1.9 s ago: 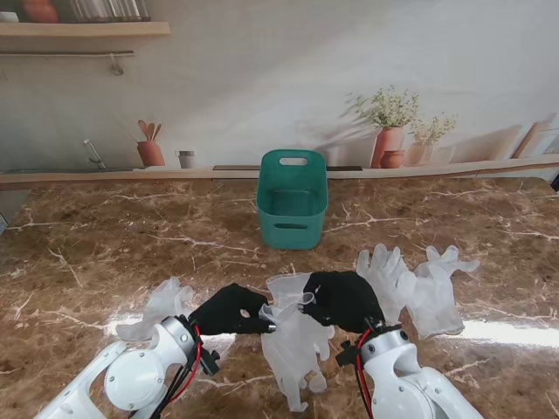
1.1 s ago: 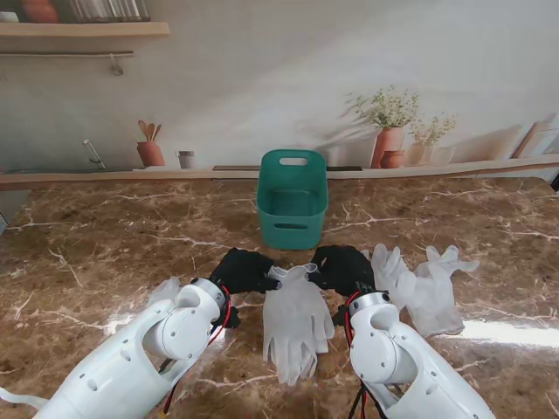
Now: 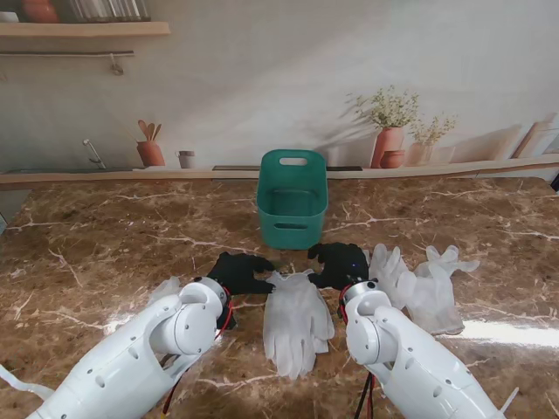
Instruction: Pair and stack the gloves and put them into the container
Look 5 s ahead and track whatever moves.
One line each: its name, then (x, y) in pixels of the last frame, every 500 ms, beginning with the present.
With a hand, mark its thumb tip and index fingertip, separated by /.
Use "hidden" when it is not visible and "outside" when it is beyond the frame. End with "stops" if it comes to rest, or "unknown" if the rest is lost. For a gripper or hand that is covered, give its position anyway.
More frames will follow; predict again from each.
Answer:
translucent white glove: (295, 323) (295, 323) (295, 323) (295, 324) (294, 328) (294, 327) (295, 321) (296, 304) (295, 318) (293, 325) (293, 325)
translucent white glove: (298, 322) (298, 322) (298, 322) (298, 324) (297, 327) (297, 327) (297, 321) (298, 304) (297, 319) (295, 326) (295, 326)
left robot hand: (274, 289)/(274, 267) (261, 285)/(256, 258) (251, 284)/(246, 254) (246, 281)/(240, 251) (243, 279)/(237, 252) stops
right robot hand: (308, 277)/(309, 256) (306, 275)/(303, 249) (293, 288)/(285, 262) (296, 297)/(286, 273) (297, 302)/(285, 282) (299, 300)/(286, 276) (301, 289)/(292, 271) (304, 272)/(299, 255) (305, 310)/(302, 299) (299, 341)/(299, 326) (297, 322)/(283, 304)

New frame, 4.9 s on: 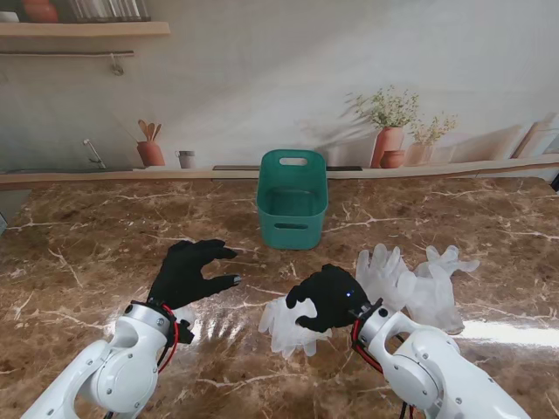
translucent white glove: (293, 325) (293, 325) (293, 325) (300, 325) (300, 311) (301, 314) (304, 321) (298, 314) (298, 277) (297, 219) (293, 204)
translucent white glove: (295, 326) (295, 326) (295, 326) (301, 326) (301, 312) (302, 315) (305, 322) (299, 315) (299, 278) (298, 221) (294, 205)
right robot hand: (297, 321)/(290, 306) (299, 323)/(252, 297) (297, 325)/(254, 299) (299, 318)/(277, 309) (299, 297)/(288, 288) (307, 312)/(298, 301) (319, 337)/(309, 323) (311, 323)/(303, 315) (313, 286)/(305, 281) (312, 227)/(304, 222) (307, 209)/(298, 204)

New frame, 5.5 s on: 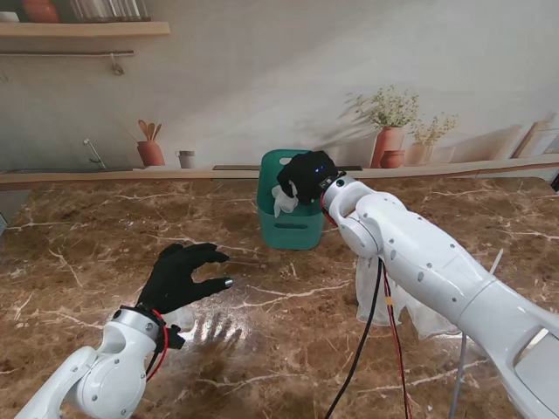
translucent white glove: (288, 197) (290, 190) (287, 189) (290, 195) (289, 206) stops
translucent white glove: (289, 198) (290, 191) (288, 190) (292, 196) (291, 207) stops
left robot hand: (231, 283)/(229, 258) (226, 283)/(224, 259) (225, 284)/(222, 260) (225, 284)/(222, 260) (224, 284)/(221, 261) (226, 283)/(224, 260) (231, 280)/(230, 257) (228, 275)/(229, 254) (182, 273)/(198, 258) (173, 283)/(190, 268) (176, 296)/(192, 282)
right robot hand: (300, 200)/(291, 195) (300, 194)/(292, 189) (297, 194)/(289, 187) (296, 199)/(289, 187) (291, 203)/(285, 184) (298, 201)/(293, 178) (311, 219)/(311, 192) (321, 268)/(326, 240) (327, 281)/(332, 254) (329, 282)/(335, 256) (331, 283)/(336, 257)

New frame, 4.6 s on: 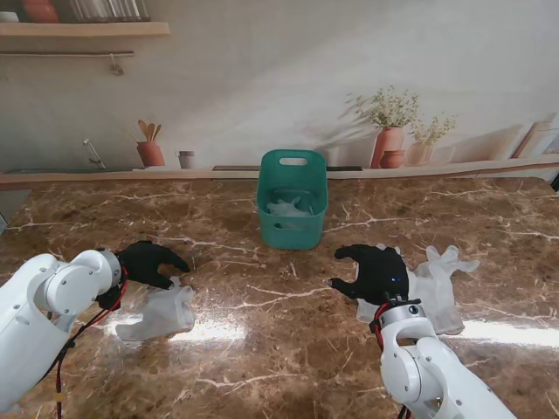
translucent white glove: (162, 312) (162, 312) (159, 315) (170, 311) (193, 306) (222, 308) (243, 305) (264, 302) (278, 307) (280, 323) (286, 357)
left robot hand: (173, 285)/(190, 270) (176, 299)/(193, 285) (179, 295)/(186, 286) (194, 285)/(197, 277) (214, 277)/(214, 269) (239, 278)/(238, 271) (242, 275)/(242, 267) (246, 279)/(249, 265) (252, 307)/(266, 270) (257, 317)/(260, 298) (260, 341)/(266, 323)
right robot hand: (329, 282)/(335, 256) (331, 283)/(336, 258) (331, 282)/(335, 258) (321, 285)/(323, 258) (278, 310)/(280, 277) (259, 323)/(267, 265) (266, 304)/(272, 271) (274, 288)/(278, 276) (280, 292)/(284, 279) (284, 310)/(287, 296) (286, 337)/(288, 322)

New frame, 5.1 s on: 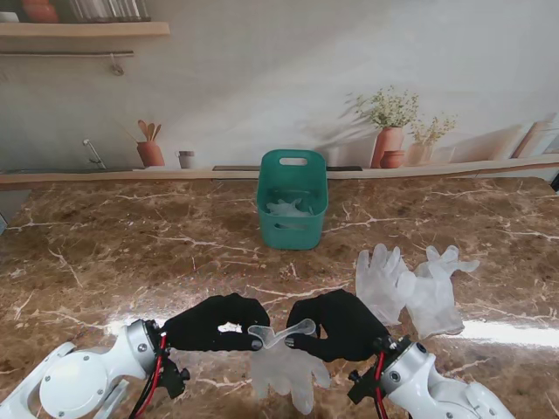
translucent white glove: (286, 362) (279, 350) (289, 334) (290, 326) stops
left robot hand: (260, 345)/(267, 326) (263, 317)/(265, 301) (274, 293)/(275, 279) (273, 285)/(274, 269) (269, 282)/(270, 260) (261, 278)/(259, 246) (253, 274)/(251, 239) (248, 273)/(247, 240) stops
right robot hand: (286, 340)/(288, 326) (283, 314)/(286, 301) (291, 288)/(293, 275) (297, 279)/(299, 263) (309, 274)/(313, 251) (342, 272)/(346, 249) (375, 293)/(375, 271) (394, 327)/(388, 301) (389, 332)/(383, 300) (386, 334)/(377, 300) (381, 310)/(379, 292)

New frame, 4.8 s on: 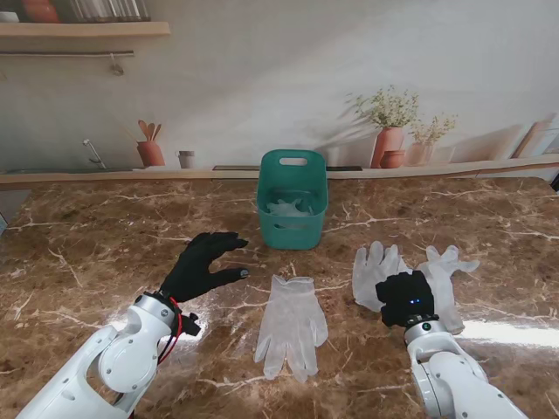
translucent white glove: (378, 279) (374, 279) (351, 279) (326, 273) (308, 270) (291, 267) (284, 272) (277, 280) (276, 285) (279, 293) (287, 293)
left robot hand: (247, 273)/(248, 243) (250, 272)/(252, 244) (256, 271)/(262, 238) (257, 280)/(260, 260) (285, 303)/(285, 262) (300, 309)/(287, 253) (295, 284)/(277, 251) (281, 272)/(275, 250) (280, 281)/(274, 257) (280, 293)/(274, 268) (275, 299)/(265, 265)
right robot hand: (385, 319)/(381, 299) (373, 289)/(374, 277) (353, 271)/(356, 259) (330, 262)/(335, 249) (307, 254)/(314, 241) (290, 249)/(298, 238) (283, 253)/(294, 243) (291, 254)/(303, 240) (323, 255)/(316, 227) (302, 272)/(297, 245) (304, 270)/(309, 253)

